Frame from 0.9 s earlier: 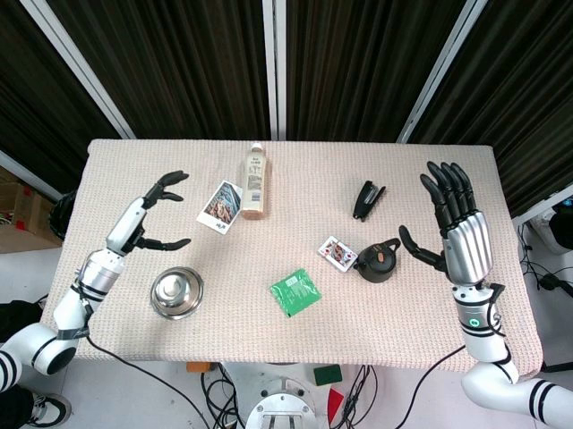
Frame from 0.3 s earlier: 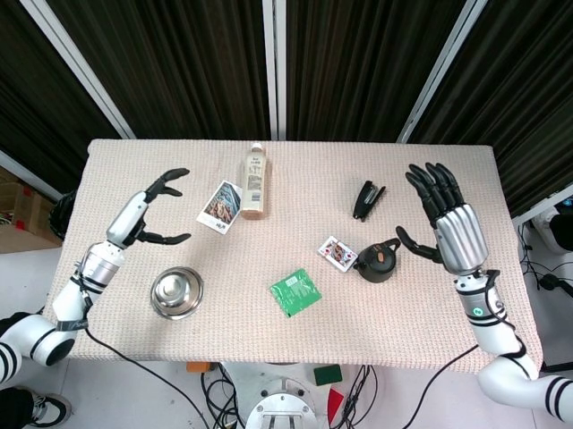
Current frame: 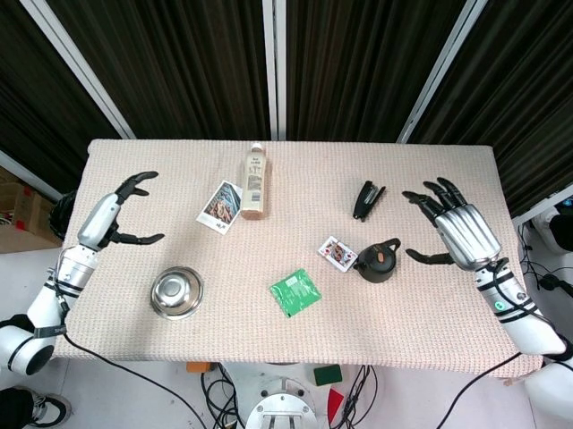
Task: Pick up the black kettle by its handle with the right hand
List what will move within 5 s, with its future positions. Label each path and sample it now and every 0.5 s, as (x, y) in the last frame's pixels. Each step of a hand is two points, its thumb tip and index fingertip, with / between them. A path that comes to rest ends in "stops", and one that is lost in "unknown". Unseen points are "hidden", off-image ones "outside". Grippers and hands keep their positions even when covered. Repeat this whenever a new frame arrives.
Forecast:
black kettle: (377, 262) (377, 262) (377, 262) (377, 262) (377, 262) (377, 262) (378, 264) (378, 265) (379, 253) (381, 246) (383, 244)
left robot hand: (164, 235)/(158, 173) (155, 241)/(151, 179) (153, 242)/(149, 181) (151, 242)/(148, 182) (151, 243)/(147, 184) (151, 246)/(148, 187) (151, 247)/(148, 188) (150, 247)/(146, 189) (149, 247)/(145, 189) (151, 248)/(148, 190) (153, 249)/(150, 191)
right robot hand: (406, 251)/(402, 193) (390, 261)/(381, 221) (384, 263)/(378, 240) (384, 264)/(378, 249) (383, 265)/(377, 251) (384, 266)/(380, 255) (385, 267)/(383, 257) (384, 267)/(383, 257) (382, 257)/(382, 247) (383, 249)/(384, 240) (384, 246)/(387, 237)

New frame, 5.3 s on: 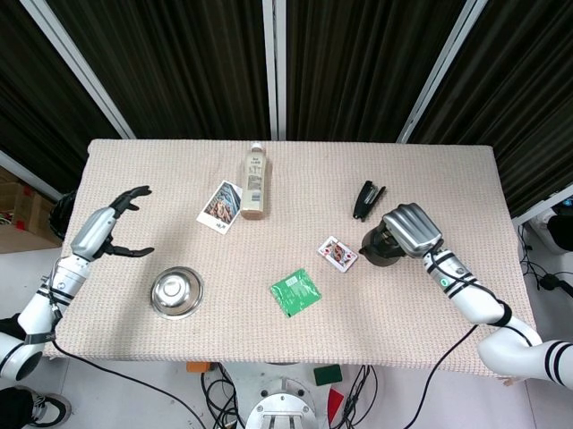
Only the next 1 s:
black kettle: (383, 245) (388, 237) (389, 231)

